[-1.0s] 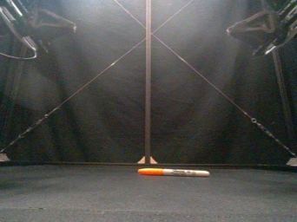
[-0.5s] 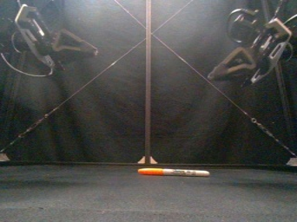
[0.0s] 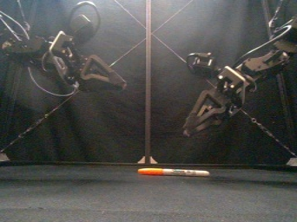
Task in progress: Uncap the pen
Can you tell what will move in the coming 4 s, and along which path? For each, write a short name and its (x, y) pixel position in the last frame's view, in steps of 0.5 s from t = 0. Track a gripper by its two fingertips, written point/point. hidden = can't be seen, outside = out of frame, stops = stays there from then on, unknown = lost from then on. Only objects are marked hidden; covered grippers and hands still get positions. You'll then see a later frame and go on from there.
orange pen cap: (151, 171) (151, 171) (149, 167) (139, 143) (129, 119) (127, 118) (126, 116) (122, 114) (107, 115)
grey marker pen: (178, 173) (178, 173) (176, 168) (166, 144) (155, 121) (154, 119) (153, 116) (156, 114) (171, 116)
left gripper: (125, 84)/(124, 87) (129, 87)/(128, 95) (132, 91)/(131, 102) (131, 99)/(130, 108) (130, 108)/(129, 113) (130, 115)/(129, 116) (129, 117)/(128, 117) (126, 115)/(124, 117) (110, 116)/(108, 117)
right gripper: (184, 133)/(188, 135) (188, 156)/(190, 155) (189, 170)/(189, 166) (178, 146)/(179, 143) (168, 121)/(169, 120) (166, 119)/(168, 118) (165, 116)/(167, 115) (169, 113)/(171, 114) (184, 114)/(186, 114)

